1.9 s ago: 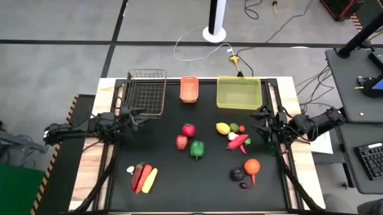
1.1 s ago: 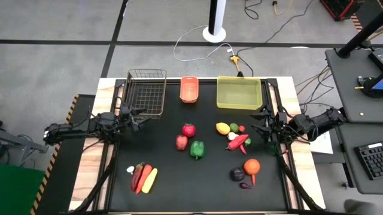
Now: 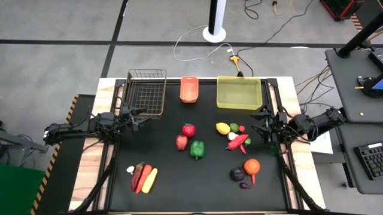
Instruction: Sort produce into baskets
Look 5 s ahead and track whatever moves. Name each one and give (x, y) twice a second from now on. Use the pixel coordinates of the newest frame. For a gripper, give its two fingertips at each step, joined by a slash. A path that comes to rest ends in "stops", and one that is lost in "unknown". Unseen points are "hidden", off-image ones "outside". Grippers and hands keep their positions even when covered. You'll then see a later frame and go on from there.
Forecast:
left gripper: (147, 109)/(150, 118) (147, 109)/(151, 118) (146, 108)/(150, 117) (146, 103)/(148, 111) (155, 108)/(157, 115) (163, 117)/(166, 124) (171, 129)/(177, 137) (178, 138)/(186, 144) stops
right gripper: (250, 115)/(251, 126) (250, 115)/(251, 126) (251, 115)/(252, 125) (252, 110)/(252, 121) (247, 104)/(244, 114) (242, 103)/(238, 113) (239, 107)/(235, 118) (238, 110)/(234, 121) stops

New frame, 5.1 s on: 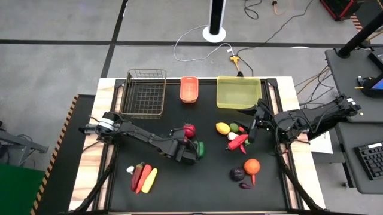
red apple: (181, 142) (181, 142) (182, 142) (181, 141) (176, 131) (162, 110) (155, 104) (147, 98) (142, 95) stops
left gripper: (176, 140)/(189, 145) (176, 140)/(188, 145) (176, 140)/(187, 145) (176, 139)/(187, 144) (172, 127)/(182, 134) (158, 106)/(168, 112) (151, 101)/(160, 106) (144, 96)/(153, 99) (139, 93)/(148, 96) (136, 94)/(150, 97) (137, 92)/(152, 96)

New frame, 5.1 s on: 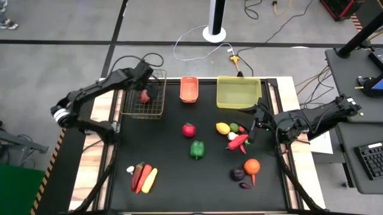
yellow lemon: (223, 128) (223, 128) (223, 128) (223, 128) (223, 128) (223, 128) hidden hidden hidden (204, 125) (193, 129)
left gripper: (137, 91)/(153, 96) (152, 100)/(162, 122) (154, 110)/(164, 127) (157, 119)/(165, 133) (159, 126)/(167, 137) (162, 124)/(169, 134) (163, 123)/(171, 134) (165, 121)/(172, 134) (169, 120)/(174, 135) (178, 125)/(177, 140) (181, 125)/(180, 140)
right gripper: (238, 110)/(235, 121) (238, 110)/(235, 121) (232, 113)/(229, 125) (227, 116)/(224, 129) (222, 119)/(220, 132) (221, 121)/(220, 134) (222, 121)/(220, 134) (222, 122)/(221, 134) (220, 122)/(218, 133) (207, 120)/(205, 130) (195, 123)/(194, 135)

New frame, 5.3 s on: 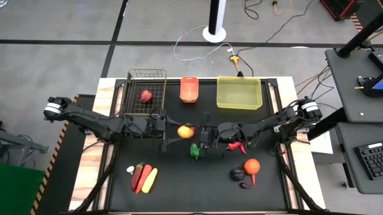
yellow lemon: (186, 132) (186, 132) (183, 125) (162, 103) hidden (144, 99) (145, 106) (146, 107) (150, 105) stops
left gripper: (183, 125)/(182, 139) (185, 125)/(184, 137) (182, 119)/(183, 130) (161, 98)/(164, 108) (148, 95)/(152, 102) (142, 96)/(148, 102) (139, 96)/(150, 103) (146, 95)/(154, 109) (154, 110)/(160, 125) (156, 120)/(162, 135) (158, 125)/(165, 140)
right gripper: (189, 125)/(188, 137) (189, 125)/(188, 138) (197, 117)/(193, 137) (202, 109)/(196, 129) (203, 107)/(197, 126) (203, 107)/(197, 126) (203, 107)/(197, 126) (208, 107)/(203, 125) (214, 112)/(210, 128) (210, 119)/(207, 137) (207, 123)/(205, 141)

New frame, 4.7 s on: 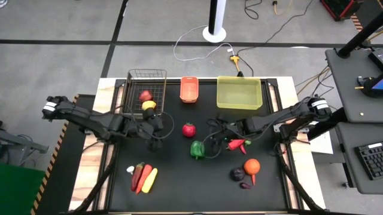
left gripper: (157, 124)/(163, 139) (159, 125)/(166, 140) (165, 136)/(168, 150) (170, 139)/(170, 154) (174, 142)/(173, 158) (178, 143)/(177, 160) (182, 143)/(181, 159) (187, 143)/(185, 158) (185, 143)/(184, 158) (182, 142)/(181, 158) (179, 142)/(178, 158)
right gripper: (209, 122)/(206, 140) (206, 124)/(204, 142) (202, 137)/(202, 156) (198, 139)/(199, 157) (193, 141)/(195, 159) (191, 143)/(194, 159) (191, 143)/(194, 159) (190, 144)/(193, 158) (191, 144)/(194, 158) stops

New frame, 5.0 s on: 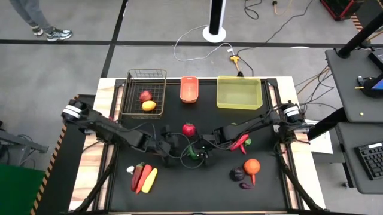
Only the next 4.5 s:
green bell pepper: (195, 152) (202, 136) (216, 106) (229, 92) (233, 93) stops
left gripper: (179, 142)/(178, 158) (163, 129)/(164, 145) (149, 117)/(151, 132) (143, 111)/(147, 126) (144, 112)/(148, 127) (146, 113)/(149, 128) (147, 114)/(150, 129) (149, 116)/(152, 130) (153, 119)/(155, 134) (160, 127)/(161, 142)
right gripper: (192, 146)/(197, 158) (200, 130)/(203, 142) (216, 100)/(215, 112) (231, 87)/(226, 97) (237, 89)/(229, 97) (237, 89)/(228, 97) (238, 90)/(226, 97) (239, 89)/(226, 96) (238, 86)/(227, 97) (234, 92)/(229, 108)

